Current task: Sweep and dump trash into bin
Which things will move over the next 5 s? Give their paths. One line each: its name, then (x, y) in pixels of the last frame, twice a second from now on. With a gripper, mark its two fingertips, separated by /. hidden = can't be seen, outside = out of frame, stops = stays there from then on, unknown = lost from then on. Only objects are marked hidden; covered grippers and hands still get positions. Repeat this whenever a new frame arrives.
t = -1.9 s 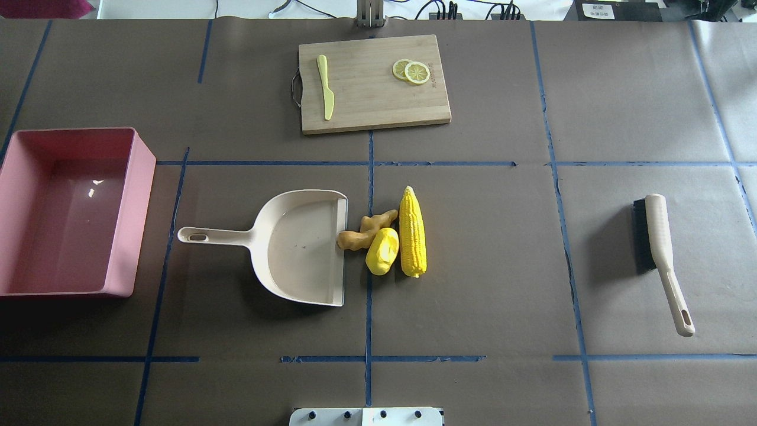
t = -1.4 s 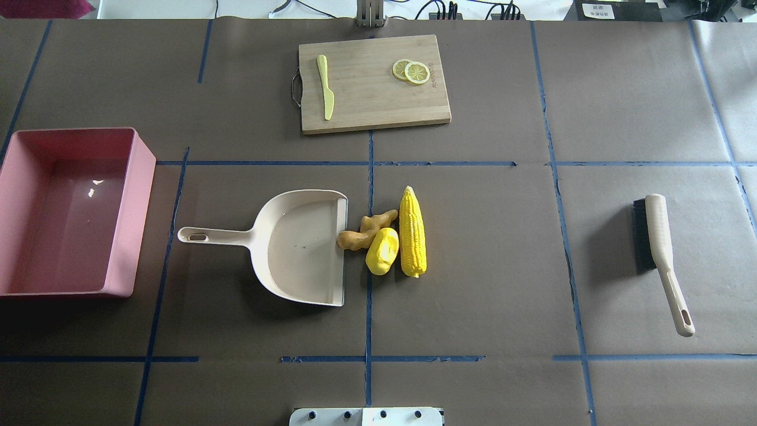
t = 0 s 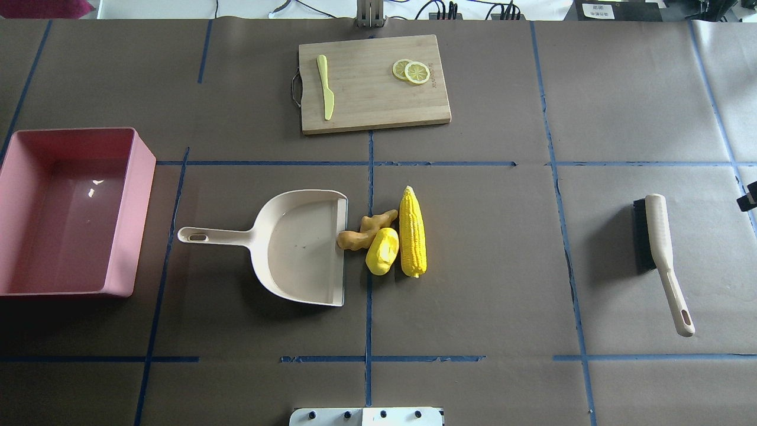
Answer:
robot's left gripper: outside outside outside outside outside outside outside outside outside (40, 116)/(64, 153) (162, 143)/(176, 184)
robot's right gripper: (732, 205)/outside (645, 235)/(692, 235) (632, 267)/(677, 267) (638, 281)/(680, 281) (648, 285)/(663, 285) (648, 286)/(660, 285) (643, 286)/(656, 286) stops

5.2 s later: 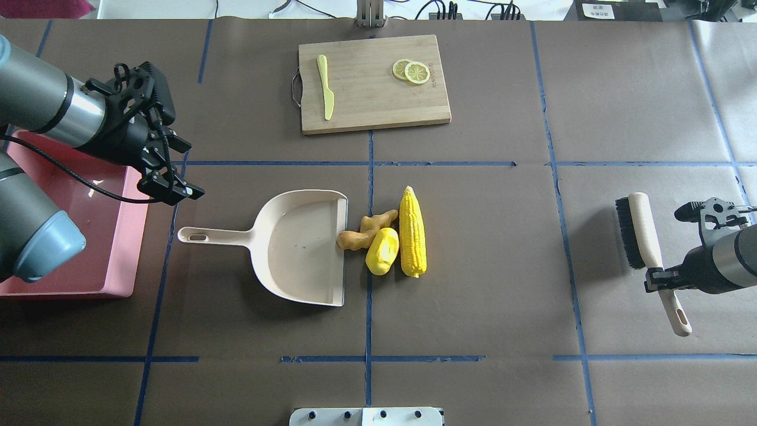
beige dustpan: (289, 246) (289, 246) (289, 246) (289, 246) (289, 246) (289, 245) (291, 243) (293, 240) (291, 235) (287, 229) (293, 232)
robot's left gripper: (187, 153)/(199, 195) (214, 183)/(221, 226) (217, 195)/(218, 240) (224, 199)/(221, 244) (223, 201)/(220, 246) (231, 209)/(230, 251) (240, 221)/(240, 264) (248, 232)/(248, 255) (249, 234)/(249, 249) (243, 226)/(244, 242) (250, 228)/(250, 243)

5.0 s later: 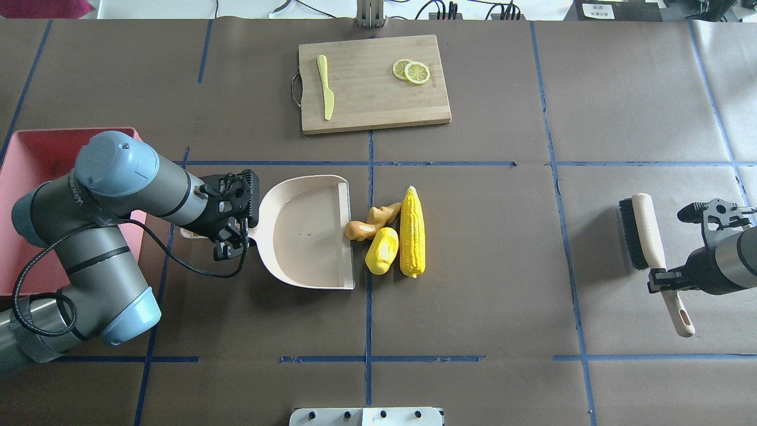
beige hand brush with black bristles: (649, 252) (649, 252) (647, 252) (628, 257) (569, 271) (507, 286) (464, 295) (447, 294) (450, 281) (449, 273) (440, 268)
robot's right gripper: (643, 285)/(656, 285) (643, 285)/(656, 285) (642, 285)/(654, 285) (620, 288)/(632, 289) (554, 302)/(566, 304) (484, 320)/(497, 322) (449, 329)/(462, 330) (434, 327)/(447, 328) (435, 312)/(448, 313) (436, 304)/(449, 305) (429, 299)/(441, 300)

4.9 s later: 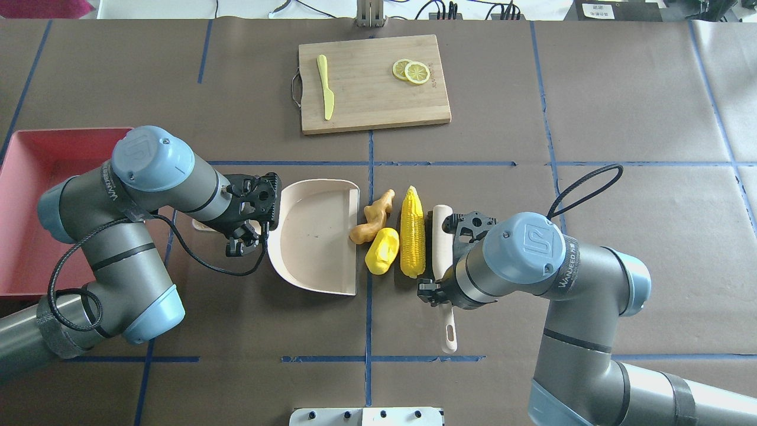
beige hand brush with black bristles: (441, 269) (436, 268) (425, 267) (414, 267) (400, 266) (385, 265) (369, 263) (353, 262) (346, 263) (348, 266) (350, 269)
yellow corn cob: (412, 233) (409, 233) (400, 233) (389, 233) (376, 232) (360, 232) (341, 231) (327, 232) (320, 234) stops
ginger root: (373, 218) (373, 218) (369, 214) (365, 210) (359, 205) (346, 200) (326, 202) (318, 199) (314, 197) stops
yellow lumpy toy potato: (382, 251) (380, 251) (370, 252) (359, 254) (344, 254) (320, 252) (305, 249) (294, 243) (289, 239) stops
robot's right gripper: (430, 300)/(443, 301) (424, 298)/(437, 299) (412, 297)/(424, 298) (402, 298)/(414, 299) (389, 298)/(401, 298) (373, 297)/(386, 297) (356, 295)/(370, 295) (340, 294)/(353, 294) (329, 294)/(343, 294) (330, 296)/(343, 296) (339, 301)/(352, 301)

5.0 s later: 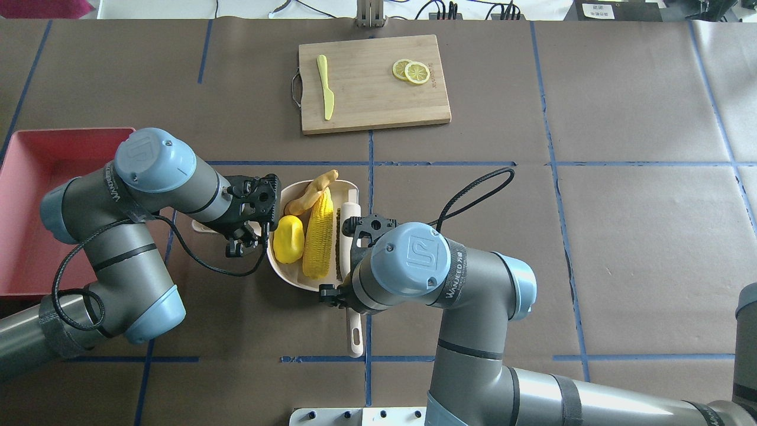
beige dustpan: (302, 235) (302, 235) (302, 235) (303, 234) (309, 225) (313, 212) (275, 197) (195, 173) (96, 156) (21, 149) (12, 146)
beige hand brush with black bristles: (350, 269) (363, 276) (385, 277) (408, 268) (418, 262) (425, 259) stops
yellow corn cob: (318, 235) (318, 235) (318, 235) (320, 234) (326, 225) (331, 213) (295, 199) (217, 176) (120, 158) (40, 153) (30, 148)
ginger root: (311, 194) (311, 194) (311, 194) (312, 192) (317, 183) (317, 169) (281, 156) (206, 130) (113, 109) (32, 104) (21, 98)
yellow lumpy toy potato: (289, 239) (289, 239) (289, 239) (290, 238) (296, 231) (300, 221) (263, 211) (184, 188) (85, 170) (7, 167) hidden
robot's left gripper: (258, 226)/(257, 241) (258, 225)/(257, 240) (258, 225)/(257, 240) (259, 224)/(257, 240) (265, 219)/(264, 234) (267, 212)/(268, 228) (236, 202)/(237, 218) (156, 180)/(155, 196) (52, 161)/(49, 178) outside outside
robot's right gripper: (339, 301)/(352, 301) (351, 309)/(364, 309) (376, 313)/(390, 312) (404, 300)/(417, 298) (415, 292)/(428, 290) (424, 290)/(436, 288) stops

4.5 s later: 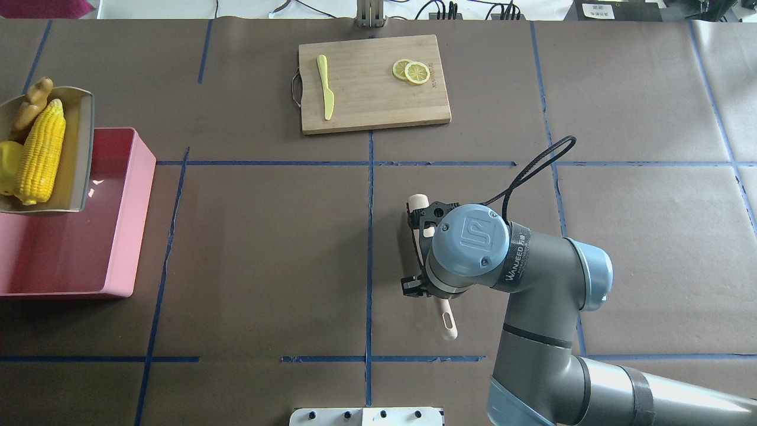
beige dustpan: (21, 149) (13, 146) (4, 144) (5, 148) (9, 144) (10, 142) (8, 141) (3, 139) (2, 120) (2, 112) (33, 116)
yellow corn cob: (41, 154) (31, 149) (20, 143) (32, 157) (86, 233) (100, 252) stops
ginger root: (33, 104) (22, 98) (11, 92) (25, 117) (31, 162) (59, 201) (79, 208) (95, 202) (100, 200) (111, 196) (113, 196)
yellow lumpy toy potato: (7, 167) hidden hidden hidden (0, 154) (1, 156) hidden hidden (46, 208) (36, 259) (34, 270)

